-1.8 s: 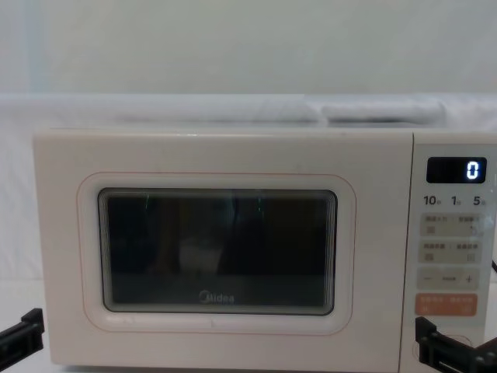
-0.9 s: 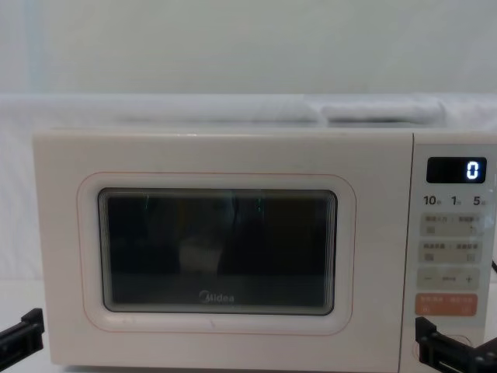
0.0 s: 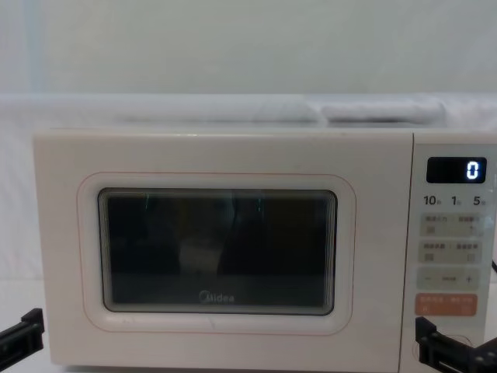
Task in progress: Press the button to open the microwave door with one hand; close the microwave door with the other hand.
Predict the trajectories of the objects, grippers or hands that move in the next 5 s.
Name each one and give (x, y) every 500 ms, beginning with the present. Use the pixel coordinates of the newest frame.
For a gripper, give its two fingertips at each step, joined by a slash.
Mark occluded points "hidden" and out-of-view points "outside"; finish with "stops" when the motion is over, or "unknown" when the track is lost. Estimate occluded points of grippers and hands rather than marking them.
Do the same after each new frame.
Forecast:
right gripper: (422, 326)/(495, 312) (435, 322)/(491, 311) (457, 319)/(476, 315) (459, 336)/(475, 333) (462, 352)/(474, 351) (457, 365)/(468, 364) (447, 361)/(458, 360) (438, 356)/(448, 356) (431, 351)/(442, 351) (428, 347)/(438, 348) (431, 347)/(442, 348)

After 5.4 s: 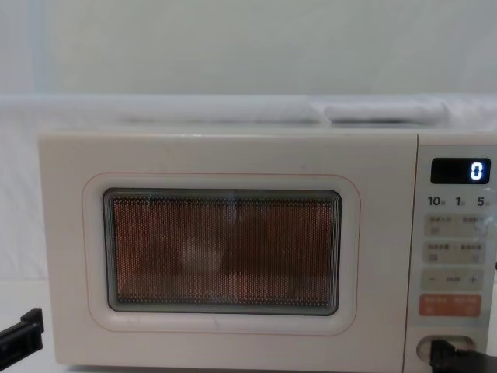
microwave door: (228, 251) (180, 258) (132, 265) (40, 268) stops
right gripper: (436, 348)/(447, 349) (441, 347)/(452, 348) (446, 347)/(458, 348) (458, 355)/(471, 355) (471, 365)/(485, 365) (465, 361)/(493, 358) (452, 361)/(495, 355) (447, 362)/(495, 356) stops

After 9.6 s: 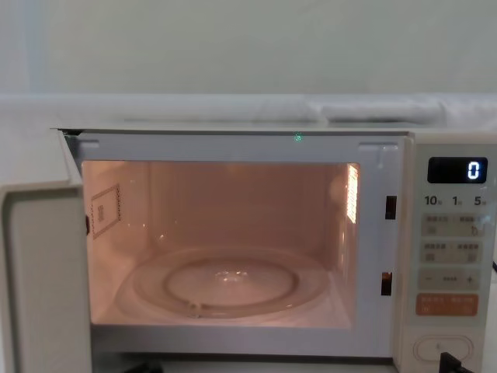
microwave door: (41, 268) (41, 268) (116, 268) (191, 268) (224, 266) (228, 262) (231, 258) (230, 253) (228, 251) stops
left gripper: outside outside outside (210, 173)/(196, 171) (219, 172)/(205, 170) (234, 170)/(220, 169) (246, 167)/(233, 166) (251, 165)/(238, 164) (254, 169)/(241, 168) (251, 172)/(238, 171) (247, 174)/(234, 174)

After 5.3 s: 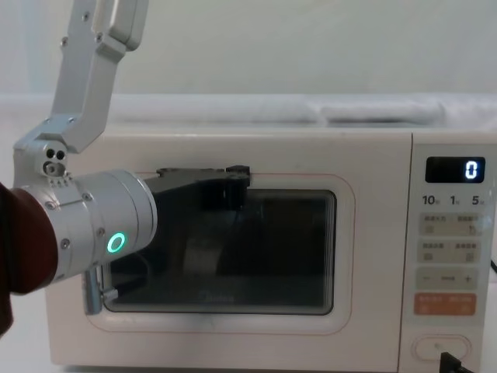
left gripper: (245, 176)/(232, 176) (231, 183)/(217, 183) (192, 211)/(175, 210) (136, 250)/(113, 247) (118, 278)/(77, 273) (111, 304)/(48, 296) (105, 325)/(24, 314) stops

